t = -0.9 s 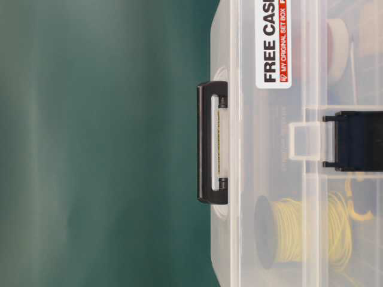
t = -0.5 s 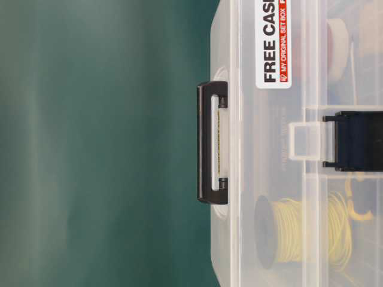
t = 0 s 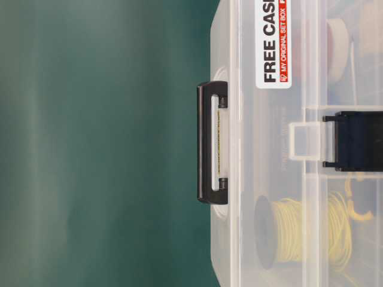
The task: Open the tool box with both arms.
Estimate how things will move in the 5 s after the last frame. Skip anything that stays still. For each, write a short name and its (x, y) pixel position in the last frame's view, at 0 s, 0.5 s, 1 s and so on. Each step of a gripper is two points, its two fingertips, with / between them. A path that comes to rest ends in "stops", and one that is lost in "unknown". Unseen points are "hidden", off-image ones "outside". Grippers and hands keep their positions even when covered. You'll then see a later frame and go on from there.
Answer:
translucent plastic toolbox lid: (254, 142) (254, 142) (251, 142) (248, 142) (244, 142) (219, 142) (205, 143) (196, 143) (192, 144) (187, 145) (191, 145)
left gripper: outside outside outside outside outside outside outside outside outside (174, 269)/(170, 270) (185, 259)/(180, 260)
right gripper: outside outside outside outside outside outside outside outside outside (174, 22)/(169, 23) (182, 30)/(177, 32)

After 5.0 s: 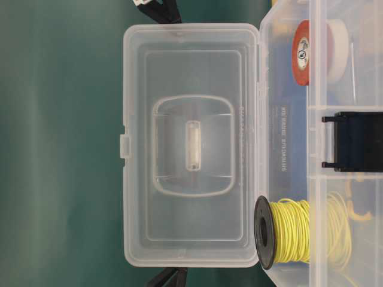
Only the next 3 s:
translucent plastic toolbox lid: (191, 145) (195, 145) (207, 145) (215, 145) stops
left gripper: (185, 259)/(180, 260) (189, 255)/(184, 257) (196, 272)/(190, 271) (204, 280)/(197, 277) outside outside outside
right gripper: (182, 30)/(177, 32) (188, 33)/(182, 34) (188, 20)/(182, 22) (193, 17)/(187, 21) outside outside outside

